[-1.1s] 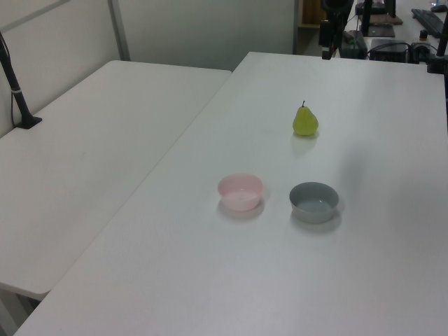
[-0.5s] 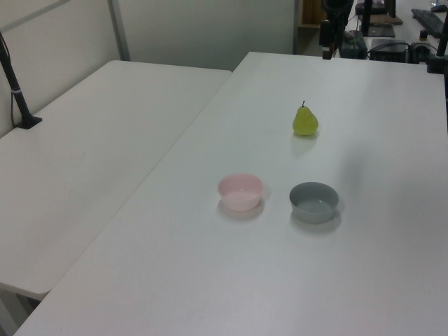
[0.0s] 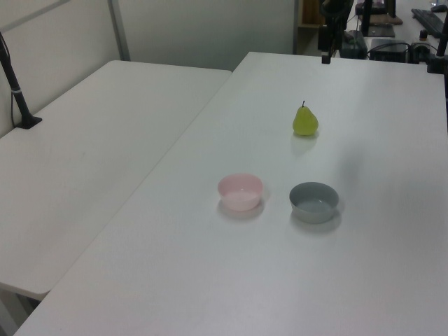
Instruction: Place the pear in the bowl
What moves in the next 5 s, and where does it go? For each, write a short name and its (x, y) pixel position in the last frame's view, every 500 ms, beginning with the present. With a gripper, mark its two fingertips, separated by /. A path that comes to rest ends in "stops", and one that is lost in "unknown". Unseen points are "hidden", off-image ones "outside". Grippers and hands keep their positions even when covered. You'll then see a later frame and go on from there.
green pear: (305, 122) (305, 122) (305, 122) (305, 122) (306, 121) (306, 120) (302, 96) (285, 102) (266, 133) (253, 161) (243, 183)
gripper: (337, 51)/(326, 64) (313, 74)/(302, 88) (304, 103)/(294, 118) (306, 110)/(299, 125) (309, 113)/(303, 128) (307, 116)/(303, 126) (304, 91)/(299, 101) (287, 97)/(281, 107) (268, 125)/(262, 137) (250, 151)/(243, 164) (246, 176)/(239, 191)

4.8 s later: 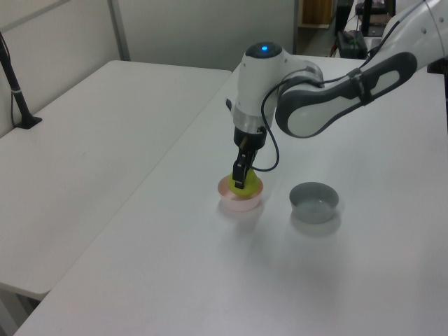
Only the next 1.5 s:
gripper: (246, 172)/(239, 185) (247, 169)/(236, 190) (252, 137)/(240, 155) (296, 82)/(287, 97)

